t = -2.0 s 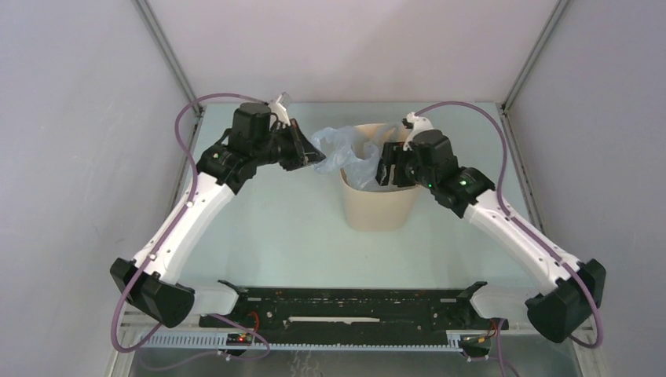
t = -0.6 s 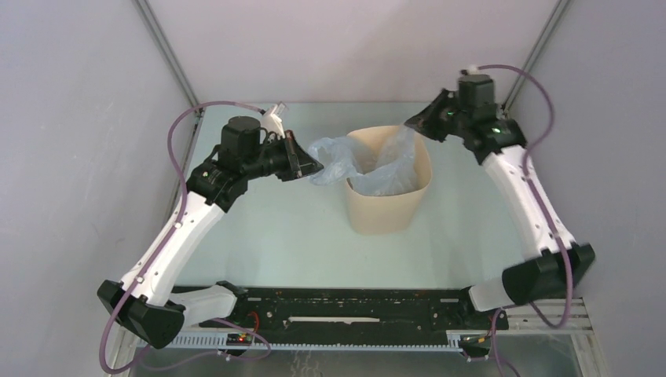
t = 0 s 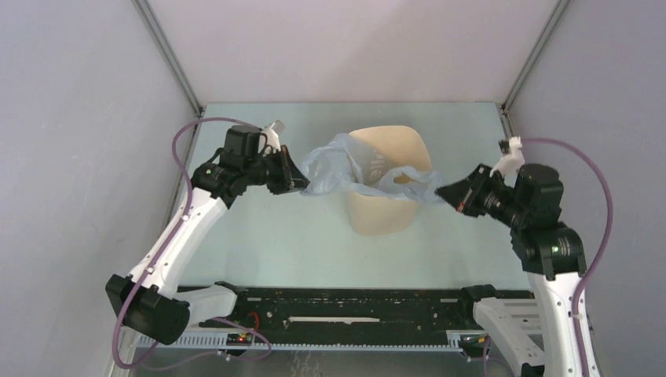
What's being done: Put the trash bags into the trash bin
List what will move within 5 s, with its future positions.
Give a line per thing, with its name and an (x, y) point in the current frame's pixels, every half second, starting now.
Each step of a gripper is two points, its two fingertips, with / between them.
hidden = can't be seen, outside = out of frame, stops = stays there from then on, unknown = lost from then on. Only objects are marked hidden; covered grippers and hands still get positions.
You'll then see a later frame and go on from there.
robot's left gripper: (312, 185)/(312, 185) (322, 203)/(322, 203) (321, 206)/(321, 206) (321, 206)/(321, 206) (322, 206)/(322, 206) (321, 204)/(321, 204) (313, 192)/(313, 192) (290, 165)/(314, 161) (313, 161)/(336, 159) (319, 162)/(334, 161) (324, 162)/(330, 162)
robot's right gripper: (437, 189)/(437, 189) (433, 206)/(446, 211) (425, 152)/(447, 150) (372, 170)/(392, 157) (386, 182)/(397, 172) (426, 151)/(426, 151) (446, 169)/(446, 169) (430, 149)/(453, 151) (384, 164)/(403, 150) (374, 172)/(388, 154) (379, 152)/(379, 152)

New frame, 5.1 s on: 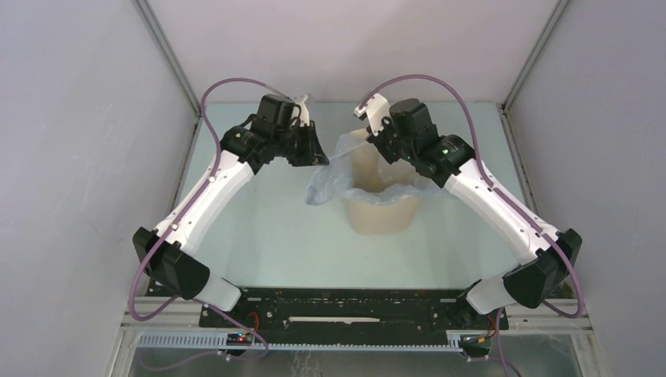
translucent blue trash bag: (373, 174) (379, 171) (381, 170) (378, 167) (380, 162) (384, 154) (384, 152) (382, 157) stops
robot's left gripper: (327, 162)/(327, 161) (325, 140)/(325, 140) (326, 138)/(326, 138) (326, 138)/(326, 138) (325, 129)/(325, 129) (320, 117)/(320, 117) (321, 142)/(321, 142) (315, 160)/(321, 158) (297, 166)/(318, 149) (317, 158)/(337, 145) (326, 156)/(334, 156)
robot's right gripper: (381, 142)/(381, 142) (384, 140)/(402, 126) (425, 142)/(455, 132) (429, 154)/(436, 152) (436, 126)/(436, 126) (436, 116)/(436, 116) (432, 127)/(432, 127) (439, 148)/(450, 150) (450, 152)/(474, 163) (421, 153)/(443, 157) (427, 152)/(439, 150)

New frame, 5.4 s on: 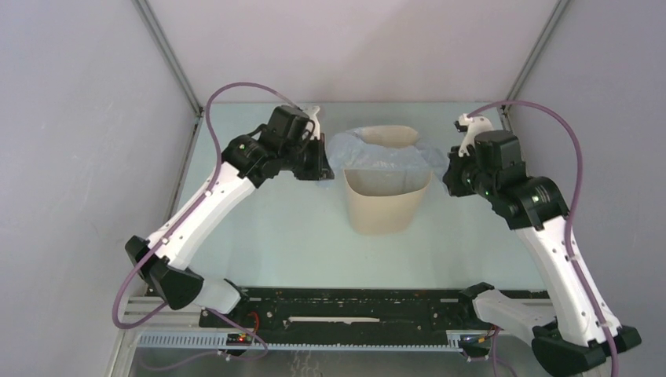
translucent blue trash bag: (384, 162) (386, 166) (386, 170) (386, 173) (384, 174) (382, 175) (382, 175) (383, 174) (384, 175) (387, 175) (401, 175)
robot's left gripper: (332, 175)/(332, 175) (335, 211)/(335, 211) (339, 213)/(339, 213) (336, 213)/(337, 214) (303, 197)/(324, 196) (318, 184)/(331, 176) (338, 204)/(342, 202) (331, 205)/(338, 202) (323, 202)/(334, 198) (322, 201)/(331, 198) (321, 203)/(329, 201)
robot's right gripper: (446, 177)/(446, 177) (444, 205)/(444, 205) (440, 211)/(442, 211) (426, 214)/(439, 218) (442, 197)/(464, 205) (434, 182)/(448, 190) (414, 199)/(426, 207) (427, 187)/(443, 196) (445, 152)/(467, 163) (381, 152)/(402, 153) (380, 173)/(400, 172)

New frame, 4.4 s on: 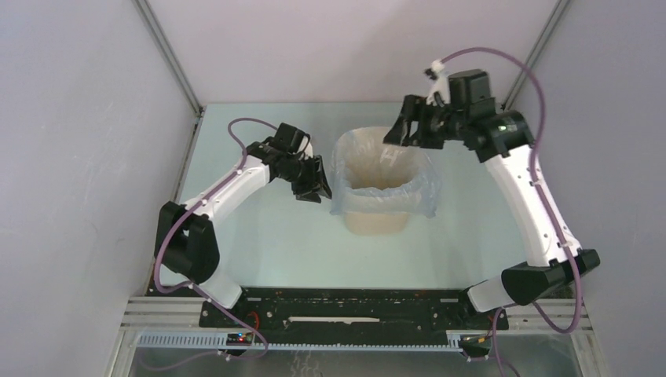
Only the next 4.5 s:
translucent blue trash bag: (384, 175) (405, 175) (380, 174) stops
beige trash bin: (381, 180) (398, 178) (379, 180) stops
robot's left gripper: (322, 201)/(332, 197) (322, 202)/(329, 201) (315, 198)/(328, 195) (303, 196)/(321, 192) (321, 190)/(335, 183) (324, 191)/(337, 185) (314, 193)/(330, 186) (282, 180)/(304, 173) (208, 147)/(232, 142) (171, 139)/(189, 136)
robot's right gripper: (387, 140)/(408, 142) (382, 180)/(401, 179) (372, 153)/(390, 153) (360, 168)/(377, 166) (365, 167)/(386, 164) (357, 195)/(376, 190) (357, 191)/(378, 187) (364, 150)/(394, 144) (444, 147)/(475, 137) (502, 182)/(524, 165)

